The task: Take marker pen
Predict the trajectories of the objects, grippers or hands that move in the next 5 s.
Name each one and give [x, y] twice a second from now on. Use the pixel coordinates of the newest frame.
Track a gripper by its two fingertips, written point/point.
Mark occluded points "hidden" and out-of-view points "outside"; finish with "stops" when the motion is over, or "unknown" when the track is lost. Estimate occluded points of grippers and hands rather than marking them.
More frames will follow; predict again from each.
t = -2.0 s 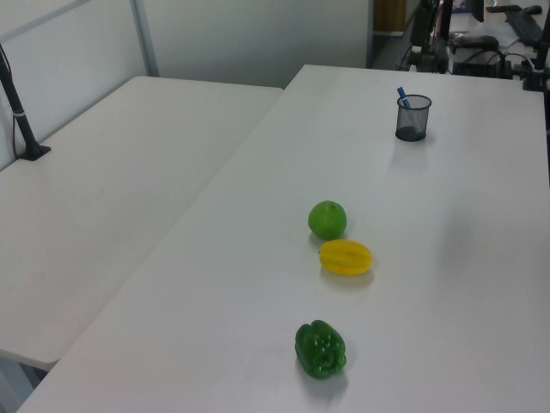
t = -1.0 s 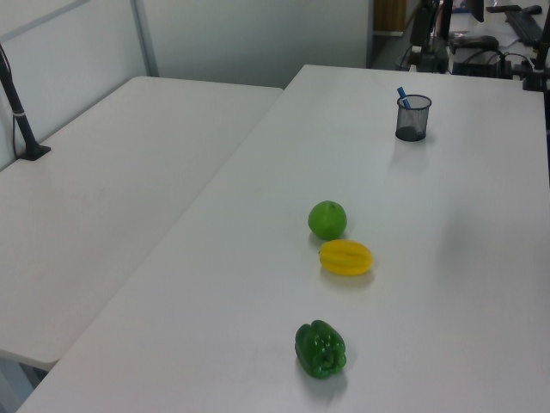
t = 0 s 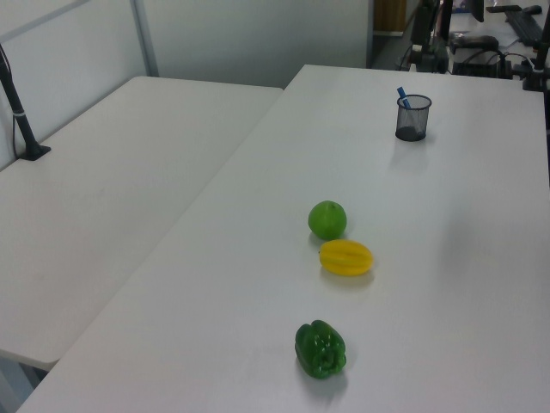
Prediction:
gripper: [420, 51]/[413, 63] [420, 50]/[413, 61] [422, 45]/[414, 57] [420, 20]/[408, 30] [423, 15]/[406, 26] [414, 38]/[399, 48] [408, 62]/[395, 71] [407, 77]/[397, 84] [406, 89]/[396, 97] [403, 91]/[393, 99] [400, 94]/[396, 97]

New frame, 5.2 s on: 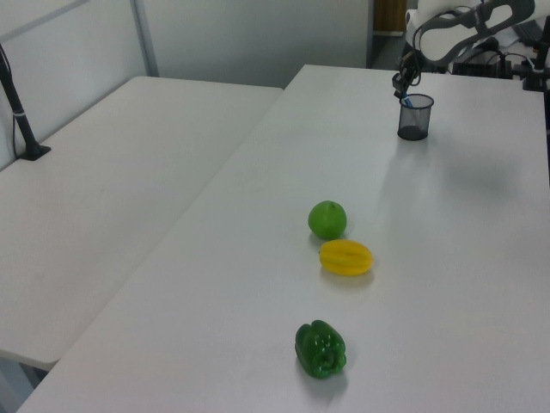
blue and white marker pen: [412, 111] [416, 87] [421, 63] [431, 60] [427, 89] [418, 129] [407, 175] [399, 200] [396, 207] [393, 214] [393, 214]
gripper: [400, 93]/[397, 97] [403, 66]/[399, 69] [408, 35]/[404, 37] [412, 38]/[409, 39] [403, 56]/[400, 57] [387, 113]/[385, 114] [380, 158]/[378, 161] [372, 185]/[370, 188] [364, 196]/[363, 200] [367, 199]/[363, 207] [368, 186]/[359, 205]

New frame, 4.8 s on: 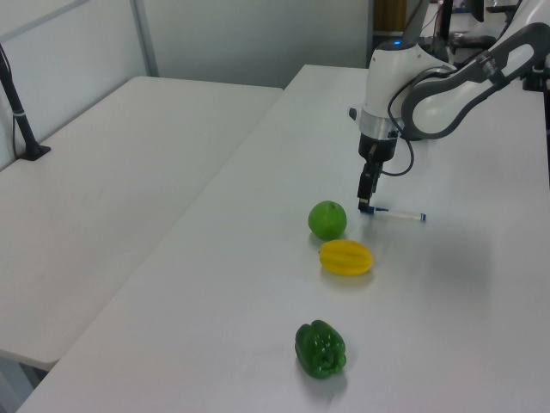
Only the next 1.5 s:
gripper: [369, 192]/[361, 209] [368, 161]/[357, 179] [397, 104]/[377, 119] [438, 57]/[415, 72]

